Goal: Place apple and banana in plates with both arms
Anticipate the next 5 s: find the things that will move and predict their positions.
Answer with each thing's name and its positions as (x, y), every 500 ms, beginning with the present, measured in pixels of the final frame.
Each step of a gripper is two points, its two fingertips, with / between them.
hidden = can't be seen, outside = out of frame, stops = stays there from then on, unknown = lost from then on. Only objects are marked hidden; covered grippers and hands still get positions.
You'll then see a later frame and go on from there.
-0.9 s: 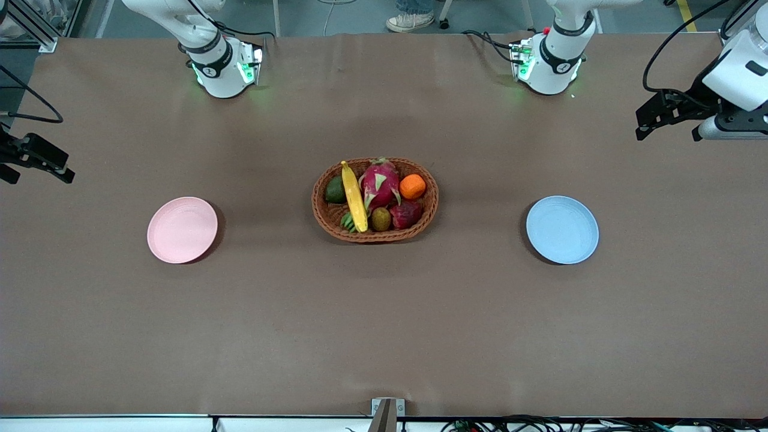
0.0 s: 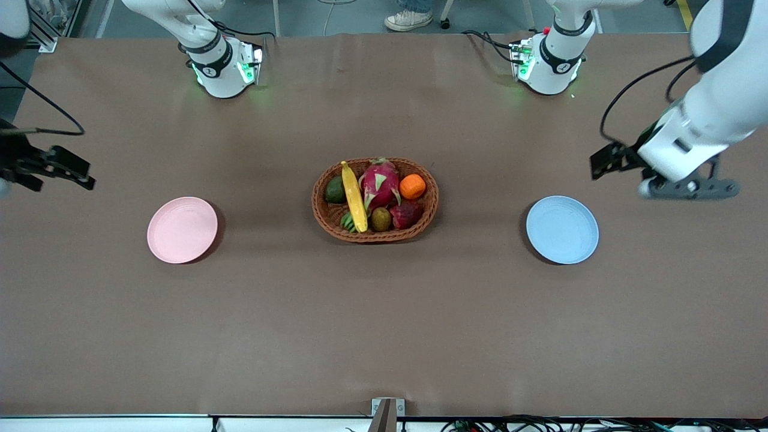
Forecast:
yellow banana: (354, 197) (354, 197) (354, 197) (354, 197) (354, 197) (354, 197) (354, 197) (354, 197) (354, 197) (352, 197) (321, 208)
red apple: (406, 214) (406, 214) (406, 214) (406, 214) (406, 214) (406, 214) (406, 214) (406, 214) (406, 214) (409, 212) (467, 220)
robot's left gripper: (595, 176)/(641, 177) (521, 215)/(561, 209) (455, 223)/(490, 212) (423, 220)/(454, 208) (404, 216)/(432, 201) (399, 221)/(425, 206) (394, 222)/(420, 207) (393, 223)/(418, 208) (392, 221)/(415, 208) (399, 222)/(423, 207) (433, 230)/(459, 214)
robot's right gripper: (44, 187)/(92, 186) (182, 216)/(223, 205) (281, 208)/(317, 198) (318, 189)/(348, 179) (329, 179)/(354, 169) (331, 175)/(353, 166) (334, 173)/(353, 166) (336, 172)/(353, 165) (338, 170)/(355, 163) (341, 169)/(352, 164) (344, 167)/(348, 165)

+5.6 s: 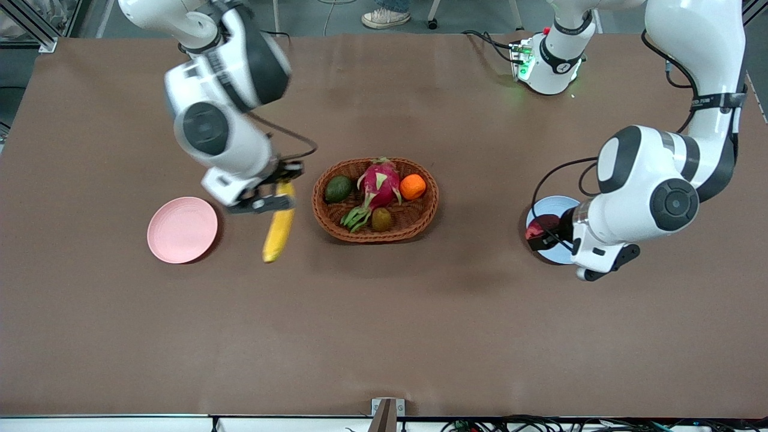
yellow banana: (281, 221) (201, 239) (181, 236) (179, 229) (176, 224) stops
red apple: (541, 232) (566, 232) (567, 232) (566, 233) stops
robot's left gripper: (532, 241)/(559, 227) (559, 242)/(584, 227) (555, 241)/(579, 227) (557, 245)/(584, 229) (585, 251)/(616, 233) (596, 256)/(629, 239) (610, 244)/(648, 228) (636, 203)/(683, 196) (642, 166)/(692, 161) (638, 155)/(687, 150) (639, 153)/(688, 148)
robot's right gripper: (281, 179)/(287, 178) (189, 207)/(194, 208) (177, 203)/(182, 203) (175, 193)/(180, 193) (174, 189)/(184, 189) (114, 191)/(151, 191) (25, 189)/(77, 190) (11, 186)/(66, 187) (8, 187)/(61, 187) (16, 180)/(67, 180) (20, 163)/(70, 164)

